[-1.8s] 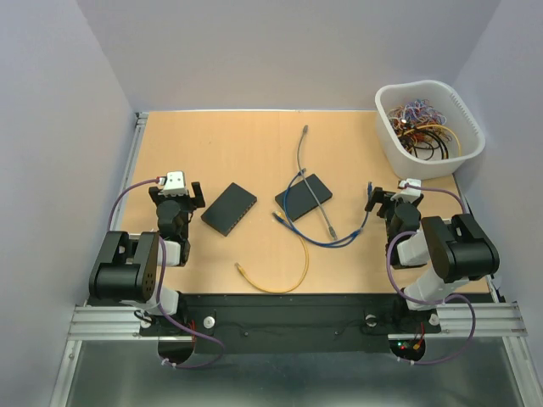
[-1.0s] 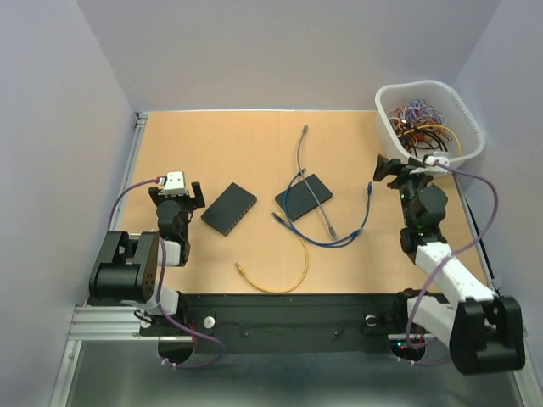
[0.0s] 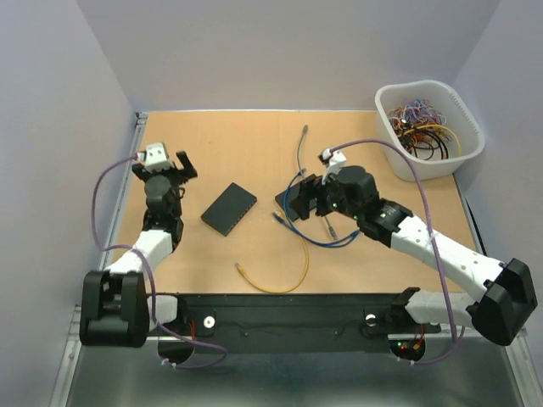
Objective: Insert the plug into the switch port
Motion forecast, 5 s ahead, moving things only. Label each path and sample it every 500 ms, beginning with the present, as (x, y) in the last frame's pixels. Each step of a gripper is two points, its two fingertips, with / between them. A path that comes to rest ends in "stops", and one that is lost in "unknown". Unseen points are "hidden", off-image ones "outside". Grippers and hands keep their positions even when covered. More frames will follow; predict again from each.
yellow ethernet cable: (283, 263) (283, 263) (283, 263) (283, 263) (283, 261) (285, 253) (284, 244) (281, 242) (278, 242) stops
robot's left gripper: (156, 160)/(184, 152) (178, 183)/(196, 171) (153, 184)/(179, 175) (155, 190)/(181, 180) (155, 189)/(181, 180) (164, 188)/(189, 182) (213, 196)/(225, 203) (242, 209)/(244, 221) (245, 209)/(249, 219) (252, 213)/(255, 218) (253, 215)/(254, 217)
robot's right gripper: (290, 202)/(313, 193) (251, 269)/(267, 251) (240, 268)/(255, 255) (243, 272)/(255, 261) (241, 274)/(251, 266) (252, 263)/(252, 263) (270, 243)/(270, 243) (264, 243)/(264, 243) (260, 240)/(260, 240) (258, 239)/(258, 239) (256, 237)/(256, 237)

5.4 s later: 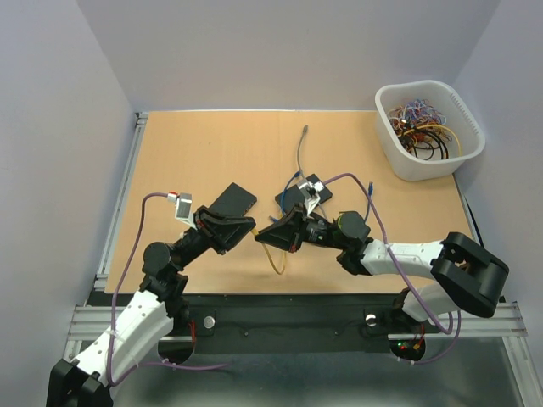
yellow ethernet cable: (274, 241) (274, 241) (270, 243) (268, 245) (267, 245) (267, 245) (267, 246) (268, 247) (276, 251) (284, 253) (280, 251)
robot's left gripper: (253, 218)/(254, 220) (253, 218)/(254, 219) (243, 213)/(244, 213) (240, 216)/(241, 215) (238, 215)/(239, 214) (237, 216)/(238, 215) (238, 216)/(239, 216) (233, 217)/(241, 215) (215, 191)/(238, 185) (187, 200)/(207, 186) (192, 198)/(209, 185)
robot's right gripper: (255, 233)/(255, 233) (254, 233)/(254, 233) (246, 211)/(255, 204) (241, 225)/(250, 218) (239, 221)/(241, 220) (237, 224)/(240, 221) (237, 224)/(241, 222) (238, 224)/(238, 223) (248, 231)/(249, 231) (252, 240)/(252, 239) (243, 236)/(244, 235)

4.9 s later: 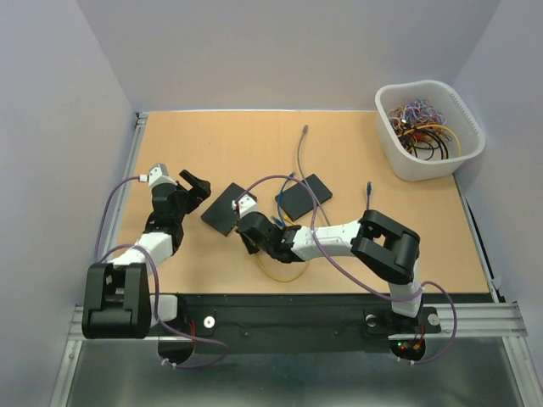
robot's left gripper: (189, 196)/(207, 182) (198, 197)/(215, 185) (201, 199)/(217, 189) (203, 203)/(219, 193) (204, 203)/(220, 193) (205, 203)/(221, 193) (205, 201)/(221, 193) (208, 201)/(222, 194) (209, 200)/(224, 194) (226, 208)/(240, 203) (226, 218)/(241, 212)
robot's right gripper: (245, 237)/(246, 236) (238, 235)/(238, 234) (238, 234)/(239, 233) (237, 231)/(237, 231) (235, 232)/(236, 232) (236, 230)/(237, 230) (236, 228)/(237, 227) (236, 229)/(236, 228) (237, 227)/(237, 226) (244, 233)/(245, 232) (247, 237)/(247, 236)

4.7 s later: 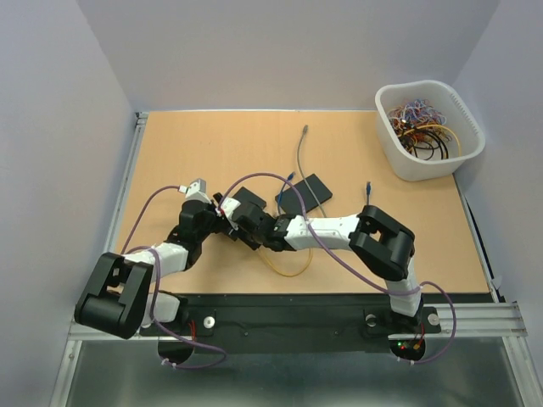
black network switch with ports: (239, 213) (237, 215) (236, 214) (240, 213) (241, 213) (240, 214) (247, 219) stops
robot's left gripper: (229, 215)/(242, 210) (220, 218)/(237, 211) (213, 207)/(230, 200) (223, 206)/(238, 200) (224, 209)/(239, 203) (223, 210)/(236, 204) (230, 213)/(246, 206) (213, 195)/(230, 187) (205, 209)/(223, 201) stops
robot's right gripper: (247, 235)/(248, 234) (246, 237)/(246, 236) (249, 235)/(250, 235) (251, 235)/(252, 234) (255, 234)/(255, 233) (254, 234)/(255, 233) (255, 242)/(265, 226) (265, 215)/(287, 198) (284, 171)/(303, 168) (275, 184)/(291, 181) (274, 182)/(288, 180)

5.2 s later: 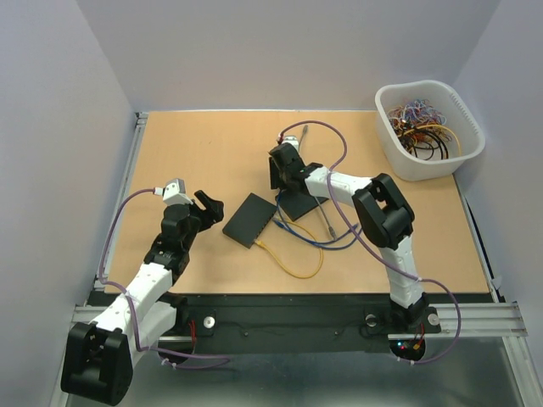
blue ethernet cable: (305, 220) (304, 219) (304, 219) (304, 223) (305, 230) (296, 233) (293, 237) (289, 240) stops
robot's left gripper: (202, 210)/(220, 202) (202, 209)/(220, 201) (202, 208)/(220, 201) (202, 208)/(220, 201) (210, 203)/(225, 199) (229, 211)/(238, 211) (237, 212)/(244, 213) (233, 201)/(237, 209) (234, 202)/(238, 210) (240, 207)/(243, 213) (244, 212)/(244, 213)
robot's right gripper: (275, 182)/(287, 180) (275, 184)/(291, 183) (273, 186)/(286, 185) (279, 189)/(279, 189) (267, 222)/(267, 222) (259, 227)/(259, 227) (252, 232)/(252, 232) (250, 241)/(250, 241) stops

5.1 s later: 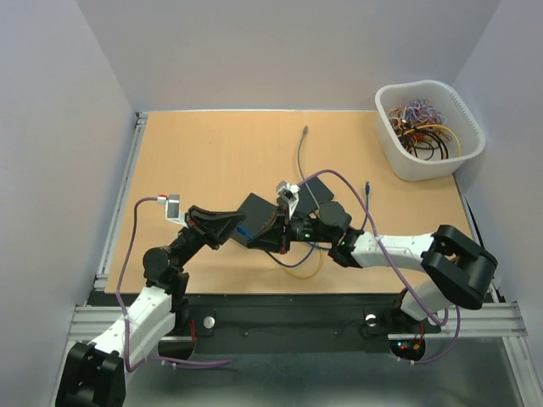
blue ethernet cable: (286, 242) (284, 245) (284, 247) (284, 246) (284, 249) (288, 260) (288, 263) (289, 267) (294, 258) (307, 254) (321, 255)
robot's left gripper: (244, 212)/(244, 212) (239, 212)/(240, 212) (238, 215)/(239, 215) (238, 216)/(238, 215) (236, 219)/(237, 218) (231, 215)/(239, 212) (231, 213)/(238, 211) (230, 211)/(236, 212) (229, 214)/(238, 211) (226, 205)/(235, 200) (231, 204)/(240, 200)
robot's right gripper: (246, 242)/(246, 242) (249, 223)/(258, 212) (234, 233)/(244, 222) (233, 234)/(239, 228) (232, 233)/(234, 231) (242, 256)/(244, 254) (243, 258)/(243, 255) (248, 268)/(248, 266) (259, 238)/(261, 236) (276, 238)/(278, 236) (272, 237)/(274, 235)

